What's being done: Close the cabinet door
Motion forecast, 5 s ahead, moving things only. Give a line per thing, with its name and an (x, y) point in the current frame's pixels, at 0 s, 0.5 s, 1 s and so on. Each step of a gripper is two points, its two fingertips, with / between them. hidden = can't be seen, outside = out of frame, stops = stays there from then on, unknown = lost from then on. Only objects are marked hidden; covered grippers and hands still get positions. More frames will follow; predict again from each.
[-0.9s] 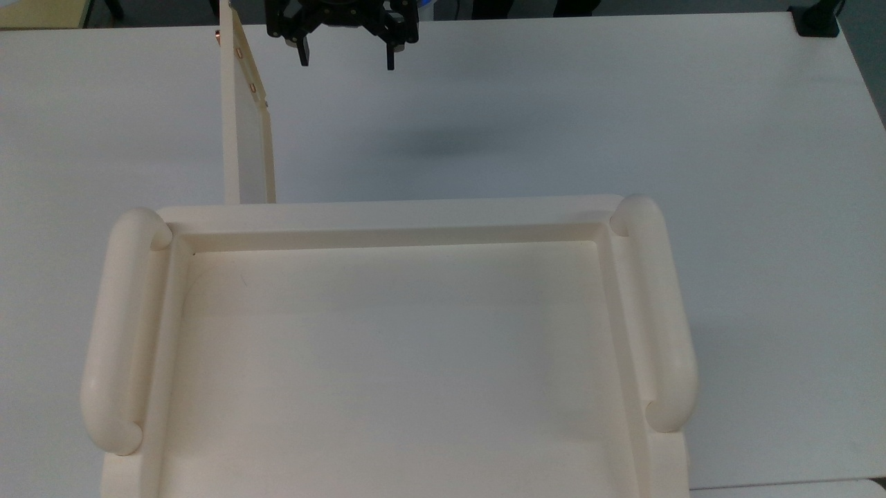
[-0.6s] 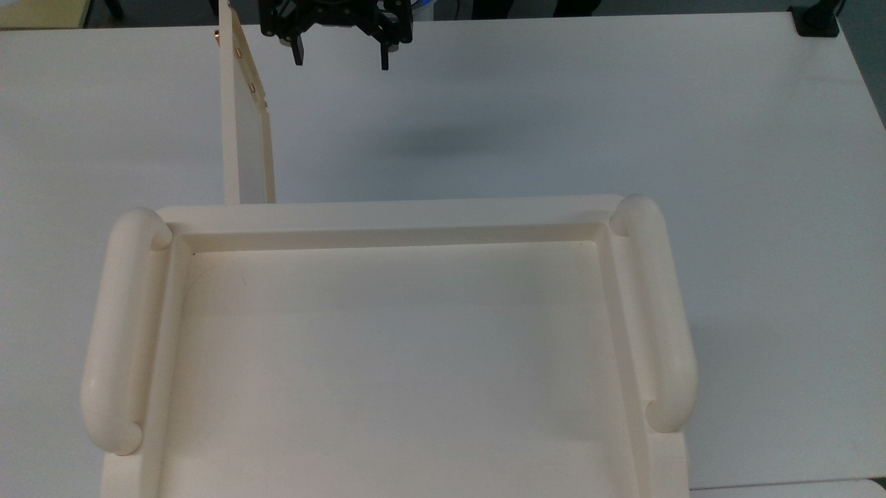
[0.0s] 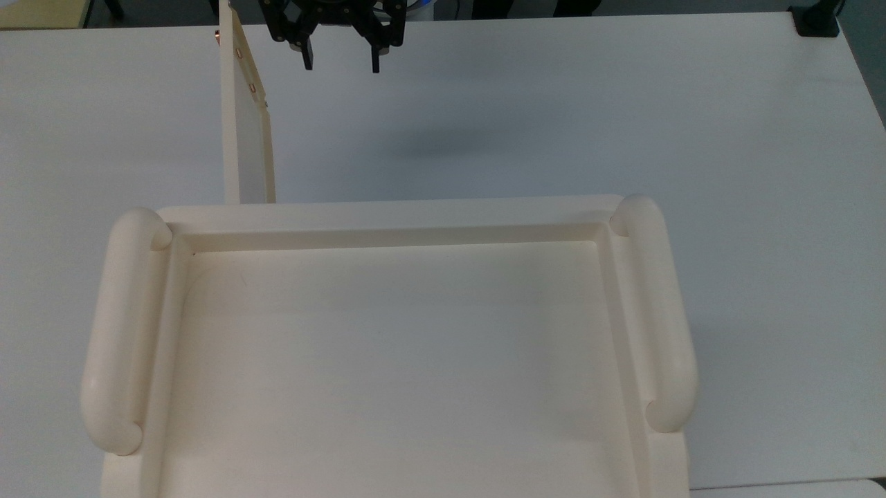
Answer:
cream cabinet door: (248, 130) (248, 130) (248, 130) (248, 130) (255, 131) (314, 138) hidden hidden hidden hidden hidden
gripper: (312, 64)/(375, 66) (338, 54)/(339, 54) outside outside (186, 57)/(187, 57) (305, 120)/(306, 120) (329, 191)/(330, 191) (332, 201)/(333, 201) (325, 120)/(326, 120) (323, 59)/(330, 59) (289, 48)/(362, 51)

